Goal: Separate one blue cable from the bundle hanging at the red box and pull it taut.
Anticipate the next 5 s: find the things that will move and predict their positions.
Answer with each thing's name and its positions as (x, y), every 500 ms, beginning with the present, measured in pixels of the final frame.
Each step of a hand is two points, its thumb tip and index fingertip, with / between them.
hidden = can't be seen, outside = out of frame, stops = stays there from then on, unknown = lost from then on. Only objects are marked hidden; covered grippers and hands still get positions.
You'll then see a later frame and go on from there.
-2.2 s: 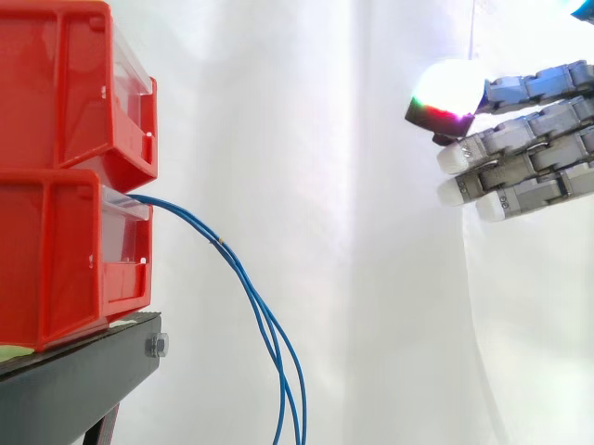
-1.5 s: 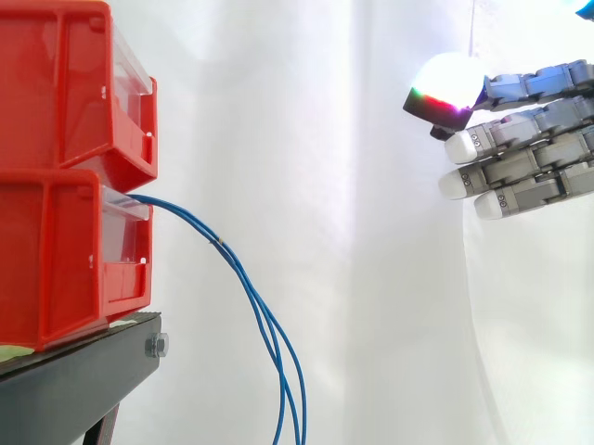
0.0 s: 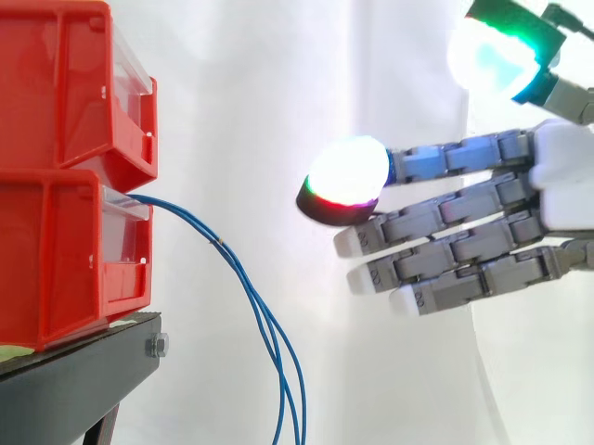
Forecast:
five-fingered robot hand: (461, 57)/(320, 170) (406, 104)/(280, 205) (372, 147)/(264, 231) (347, 167)/(252, 245) (316, 233)/(210, 321) (299, 271)/(186, 367) (294, 254)/(185, 346) (287, 234)/(183, 319) (283, 228)/(180, 314) (278, 222)/(177, 309) (277, 266)/(174, 353)

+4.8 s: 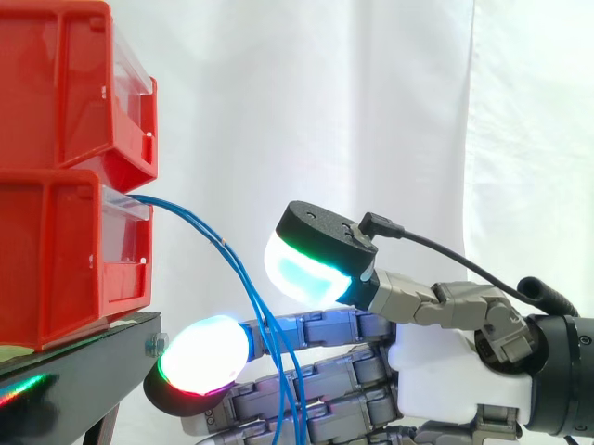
blue cable with tape marker: (254, 292) (255, 292) (254, 292) (253, 292) (253, 292) (256, 291) (261, 287) (271, 280) (299, 268) (331, 238) (341, 222)
plain blue cable: (252, 297) (252, 297) (252, 297) (251, 297) (252, 297) (255, 295) (262, 292) (272, 286) (294, 269) (321, 234) (324, 211)
plain blue cable: (257, 296) (259, 296) (258, 296) (257, 296) (257, 296) (259, 295) (264, 292) (277, 288) (303, 275) (338, 244) (345, 228)
five-fingered robot hand: (276, 267)/(173, 353) (279, 265)/(176, 352) (288, 275)/(196, 355) (290, 269)/(208, 346) (287, 261)/(213, 334) (279, 247)/(214, 318) (271, 238)/(219, 307) (275, 248)/(240, 303) (289, 219)/(262, 273) (296, 201)/(288, 234) (298, 182)/(299, 216)

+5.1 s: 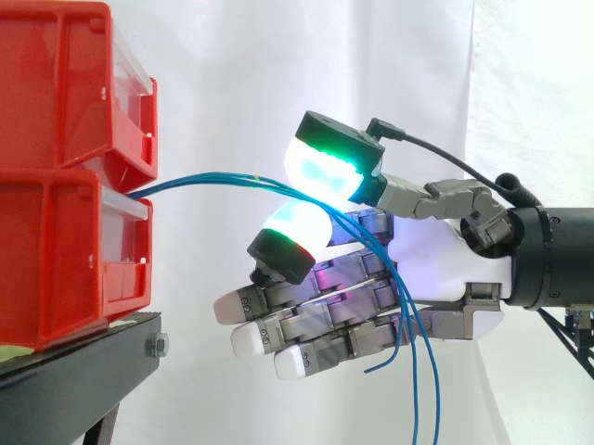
blue cable with tape marker: (342, 220) (345, 220) (341, 218) (334, 219) (334, 217) (334, 218) (326, 223) (329, 222) (335, 218) (342, 215) (342, 218)
plain blue cable: (323, 207) (331, 211) (330, 210) (333, 217) (332, 218) (330, 217) (324, 224) (326, 224) (329, 222) (332, 220) (328, 226)
plain blue cable: (345, 225) (351, 227) (349, 223) (346, 226) (347, 227) (349, 234) (340, 236) (339, 234) (341, 231) (343, 228) (338, 233)
five-fingered robot hand: (298, 178)/(301, 213) (313, 188)/(303, 211) (298, 181)/(303, 211) (299, 184)/(301, 214) (303, 176)/(300, 213) (299, 184)/(297, 212) (292, 191)/(288, 214) (296, 184)/(290, 213) (303, 173)/(295, 210) (310, 162)/(301, 208) (300, 184)/(301, 210)

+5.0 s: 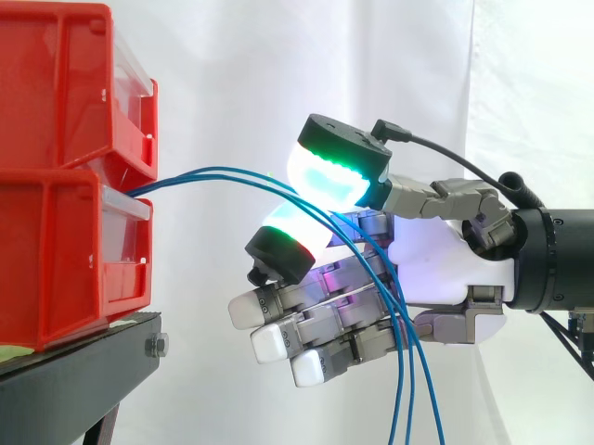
blue cable with tape marker: (342, 218) (343, 219) (342, 219) (343, 218) (347, 217) (344, 218) (342, 219) (343, 228) (346, 234) stops
plain blue cable: (328, 226) (325, 226) (260, 245) (259, 255) (259, 255) (253, 267) (247, 278) (245, 283) stops
plain blue cable: (338, 233) (336, 231) (334, 230) (335, 228) (334, 227) (304, 241) (273, 255) (260, 263) stops
five-fingered robot hand: (300, 184)/(301, 210) (313, 190)/(301, 210) (297, 178)/(301, 210) (297, 178)/(302, 209) (295, 173)/(309, 208) (298, 178)/(311, 213) (300, 183)/(314, 218) (305, 194)/(318, 228) (308, 201)/(321, 235) (310, 205)/(323, 238) (310, 206)/(324, 239)

